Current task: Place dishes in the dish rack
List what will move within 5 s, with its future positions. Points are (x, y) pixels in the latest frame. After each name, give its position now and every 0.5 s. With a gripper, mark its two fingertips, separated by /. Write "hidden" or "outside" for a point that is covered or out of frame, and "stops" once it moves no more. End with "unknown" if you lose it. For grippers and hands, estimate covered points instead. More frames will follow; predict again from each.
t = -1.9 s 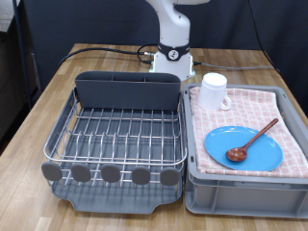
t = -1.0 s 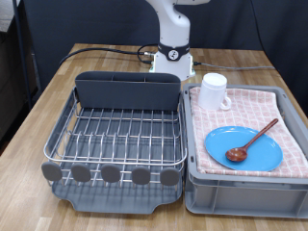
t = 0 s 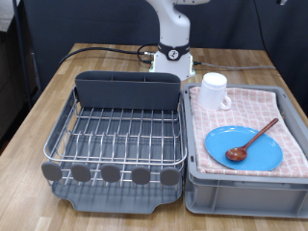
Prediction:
brown wooden spoon: (250, 142) (250, 142) (250, 142) (250, 142) (250, 142) (250, 142) (250, 142) (250, 142) (250, 142) (253, 143) (254, 135)
gripper: outside/(276, 4) (261, 18)/(301, 24) (260, 46)/(301, 55) (260, 57)/(299, 67) (258, 82)/(294, 92) (250, 107)/(285, 118) (243, 123)/(276, 134) (241, 132)/(272, 143) (243, 133)/(272, 143) (254, 136)/(262, 139) (256, 135)/(260, 136)

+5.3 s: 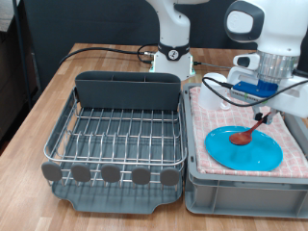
brown wooden spoon: (255, 126) (245, 102) (234, 88) (216, 75) (204, 66) (188, 61) (170, 58) (157, 57) (155, 59) (154, 61) (153, 64)
gripper: (259, 121)/(262, 122) (254, 96)/(257, 97) (245, 87)/(247, 89) (221, 74)/(223, 76) (210, 66)/(211, 68) (193, 60)/(193, 62) (175, 55)/(175, 56) (160, 55)/(160, 56) (161, 56)/(161, 57) (160, 60)/(160, 61) (158, 61)/(159, 62)

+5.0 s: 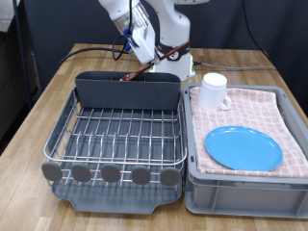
brown wooden spoon: (153, 64) (149, 69) (145, 74) (142, 78) stops
gripper: (158, 61)/(159, 62) (156, 61)/(157, 62) (154, 59)/(154, 67) (146, 57)/(145, 69) (157, 42)/(158, 52) (180, 24)/(188, 33) (201, 25)/(218, 34) (205, 31)/(228, 40) (213, 40)/(243, 49) (226, 66)/(259, 72) (221, 94)/(253, 98)

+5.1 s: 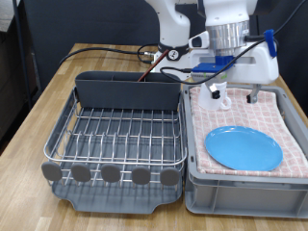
blue plate: (244, 149) (244, 149) (244, 149) (244, 149) (246, 149) (253, 150) (260, 151) (268, 150) (273, 149) (271, 146) (256, 137)
gripper: (218, 98)/(249, 102) (206, 110)/(234, 114) (204, 118)/(231, 122) (206, 124)/(234, 127) (211, 133)/(239, 136) (214, 138)/(243, 141) (218, 139)/(239, 142) (232, 140)/(234, 140) (235, 138)/(236, 137) (238, 129)/(238, 129) (227, 116)/(228, 116)

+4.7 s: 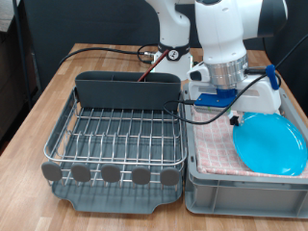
blue plate: (270, 143) (247, 132) (229, 106) (209, 88) (186, 84) (146, 75) (129, 72) (108, 66) (90, 66) (81, 78) (84, 83)
gripper: (235, 124)/(236, 125) (219, 105)/(220, 105) (204, 75)/(205, 76) (190, 57)/(191, 57) (166, 52)/(166, 53) (119, 45)/(119, 45) (107, 43)/(107, 44) (84, 33)/(85, 33) (66, 33)/(67, 33) (61, 45)/(62, 46) (65, 51)/(65, 51)

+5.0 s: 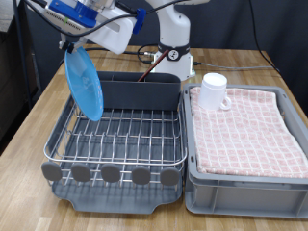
blue plate: (84, 83) (88, 92) (93, 106) (97, 116) (97, 119) (98, 122) (98, 125) stops
gripper: (65, 51)/(65, 51) (73, 61)/(74, 62) (81, 77)/(82, 78) (85, 88)/(86, 88) (89, 93)/(89, 93) (82, 90)/(101, 99) (75, 84)/(109, 96) (73, 66)/(109, 73) (76, 42)/(113, 49) (87, 43)/(124, 49) (125, 36)/(161, 39)

